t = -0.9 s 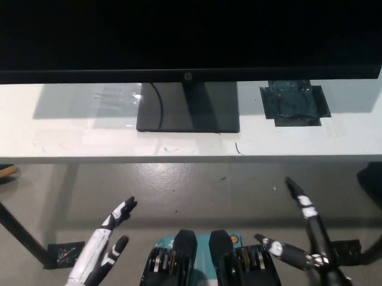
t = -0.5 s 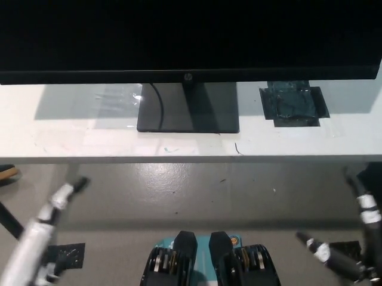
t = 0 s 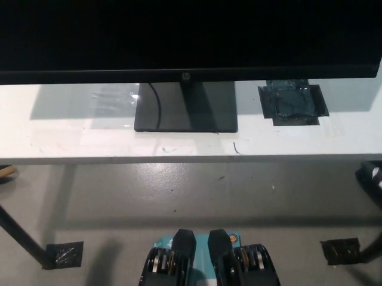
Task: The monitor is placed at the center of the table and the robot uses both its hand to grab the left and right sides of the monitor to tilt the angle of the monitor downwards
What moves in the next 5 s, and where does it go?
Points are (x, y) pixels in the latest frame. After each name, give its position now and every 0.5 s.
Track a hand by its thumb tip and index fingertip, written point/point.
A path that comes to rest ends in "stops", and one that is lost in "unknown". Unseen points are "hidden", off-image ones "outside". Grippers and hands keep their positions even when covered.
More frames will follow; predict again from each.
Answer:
black HP monitor: (188, 41) (188, 41) (188, 41) (188, 41) (187, 40) (184, 40) (181, 40) (182, 40) (182, 38) (180, 37) (178, 37)
left robot hand: outside outside outside outside outside outside outside outside (16, 52)/(0, 24) (24, 91)/(0, 54) (21, 111)/(0, 69)
right robot hand: (364, 164)/(381, 119) (372, 105)/(381, 69) (368, 65)/(381, 33) (363, 40)/(381, 11) (350, 44)/(381, 11) (339, 53)/(381, 16) (339, 55)/(381, 18) (339, 56)/(379, 18) (335, 57)/(370, 18) (333, 54)/(364, 12) (335, 49)/(361, 5)

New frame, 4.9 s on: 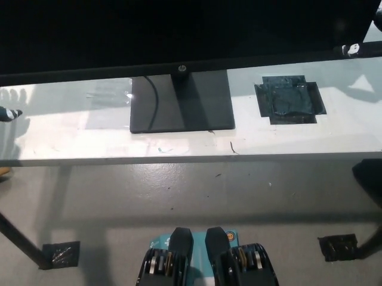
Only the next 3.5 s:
black HP monitor: (178, 37) (178, 37) (175, 38) (169, 41) (167, 42) stops
left robot hand: (22, 112)/(0, 69) (20, 106)/(0, 69) outside outside outside (71, 223)/(71, 171) (107, 239)/(121, 178) (128, 226)/(134, 186)
right robot hand: (334, 50)/(360, 6) (339, 44)/(361, 2) (343, 38)/(361, 0) (332, 92)/(352, 46) (327, 160)/(353, 104) (310, 216)/(345, 137) (268, 238)/(308, 149) (236, 234)/(270, 169)

